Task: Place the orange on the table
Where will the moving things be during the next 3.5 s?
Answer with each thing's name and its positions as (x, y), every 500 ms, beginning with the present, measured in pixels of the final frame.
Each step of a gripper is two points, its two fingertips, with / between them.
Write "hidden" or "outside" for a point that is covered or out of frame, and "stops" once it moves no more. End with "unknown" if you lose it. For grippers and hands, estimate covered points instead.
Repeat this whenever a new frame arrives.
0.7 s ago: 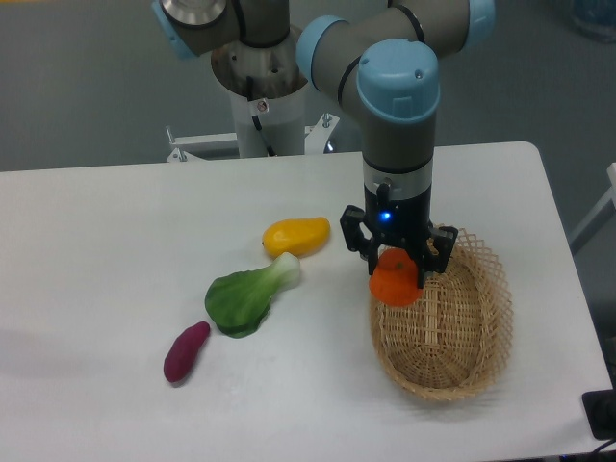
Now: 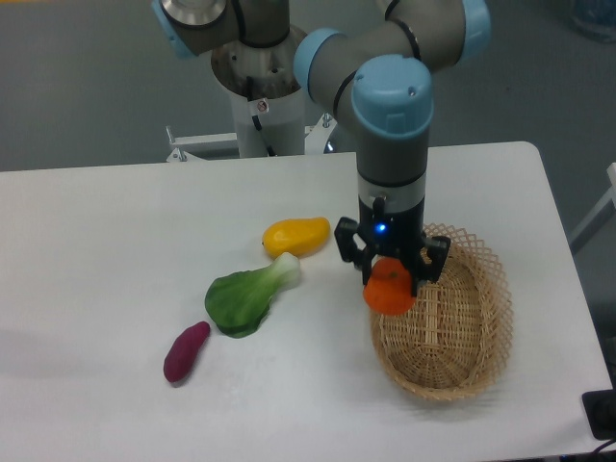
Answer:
orange: (390, 287) (340, 330) (290, 373) (275, 384) (270, 385) stops
gripper: (413, 291)/(369, 279) (369, 342)/(325, 338) (306, 381)/(266, 377) (292, 385)/(252, 380) (289, 386)/(249, 381) (297, 383)/(249, 377) (307, 382)/(254, 375) (313, 377)/(257, 370)

